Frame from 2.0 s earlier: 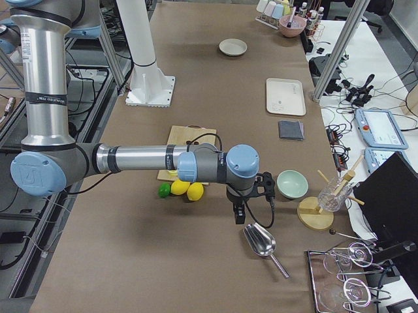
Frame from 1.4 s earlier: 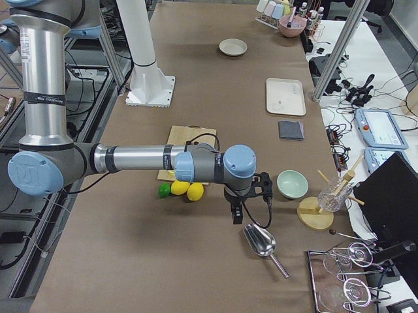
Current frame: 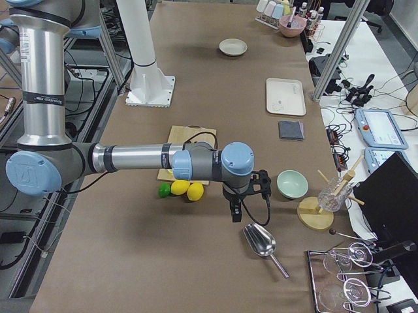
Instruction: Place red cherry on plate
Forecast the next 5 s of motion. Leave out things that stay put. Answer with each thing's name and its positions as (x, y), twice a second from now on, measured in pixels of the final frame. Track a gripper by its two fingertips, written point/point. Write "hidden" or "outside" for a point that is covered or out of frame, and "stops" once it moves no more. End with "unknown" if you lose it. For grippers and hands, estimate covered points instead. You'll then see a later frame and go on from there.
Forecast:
round cream plate: (233, 47) (233, 47) (233, 47) (233, 47) (233, 47) (233, 47) (233, 48) (232, 49) (231, 49) (233, 49) (242, 50)
robot's left gripper: (230, 0)/(228, 4) (231, 15)/(228, 18) (232, 28)/(229, 31) (232, 32)/(231, 35) (232, 36)/(230, 39) (231, 41)/(230, 44) (232, 43)/(231, 46) (230, 45)/(230, 46) (228, 44)/(228, 45) (231, 43)/(231, 43) (239, 45)/(239, 45)

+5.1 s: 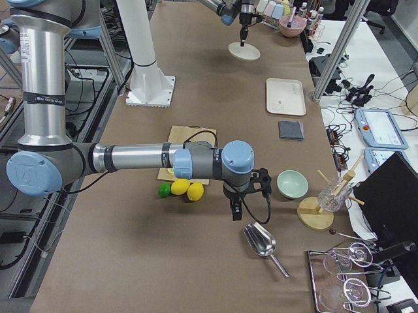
round cream plate: (244, 51) (239, 69) (229, 82) (226, 87) (225, 89) stops
robot's left gripper: (239, 48)/(239, 48) (235, 63)/(235, 63) (226, 75)/(226, 76) (222, 79)/(222, 79) (222, 80)/(222, 80) (222, 79)/(222, 82) (230, 65)/(232, 68) (243, 34)/(244, 36) (245, 19)/(247, 21) (246, 17)/(247, 18) (247, 13)/(247, 14)
robot's right gripper: (233, 192)/(236, 216) (233, 192)/(236, 216) (232, 193)/(235, 216) (229, 194)/(231, 218) (225, 194)/(227, 218) (225, 194)/(227, 217) (229, 187)/(232, 210) (226, 173)/(227, 196) (217, 160)/(218, 183) (221, 141)/(223, 162) (218, 123)/(221, 142)

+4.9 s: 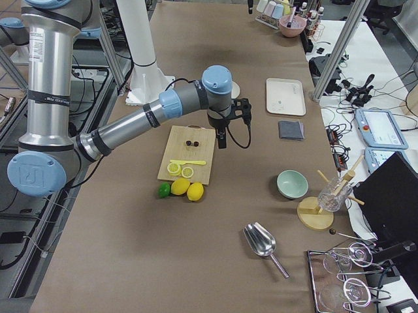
robot's left gripper: (247, 14)/(247, 16) (248, 7)/(249, 7) (246, 5)/(246, 5) (242, 5)/(242, 5) (242, 6)/(242, 6) (242, 6)/(242, 6) (241, 6)/(242, 6) (241, 5)/(241, 6) (241, 5)/(241, 5) (240, 5)/(240, 5) (238, 5)/(238, 5)
robot's right gripper: (219, 127)/(222, 147) (215, 120)/(217, 139) (206, 121)/(205, 138) (200, 119)/(198, 134) (202, 126)/(200, 139) (203, 136)/(202, 149) (201, 134)/(200, 145) (198, 135)/(196, 146) (194, 140)/(193, 150) (193, 144)/(193, 147) (193, 142)/(193, 144)

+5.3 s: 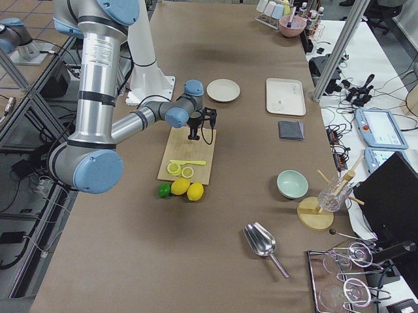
pair of dark red cherries: (194, 137) (200, 119) (206, 100) (212, 85) (215, 83) (218, 85) (221, 89) (222, 91) stops
robot's right gripper: (194, 137)/(194, 140) (203, 119)/(203, 121) (210, 92)/(210, 94) (213, 85)/(212, 86) (213, 82)/(213, 83) (219, 85)/(219, 86) (222, 89)/(222, 90) (223, 87)/(222, 91) (224, 80)/(222, 89) (222, 87)/(221, 98) (228, 98)/(227, 111)

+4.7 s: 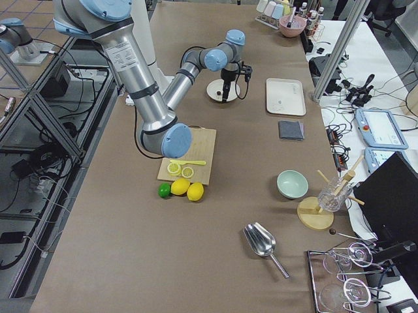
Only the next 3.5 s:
robot's left gripper: (235, 6)/(236, 7) (234, 12)/(233, 13) (233, 14)/(233, 16) (239, 5)/(239, 8) outside/(245, 2) outside/(238, 3) (230, 1)/(230, 5) outside/(229, 4)
robot's right gripper: (225, 91)/(224, 103) (229, 103)/(229, 116) (238, 127)/(239, 143) (244, 156)/(246, 174) (250, 180)/(253, 201) (245, 194)/(248, 217) (230, 206)/(232, 230) (224, 208)/(227, 232)

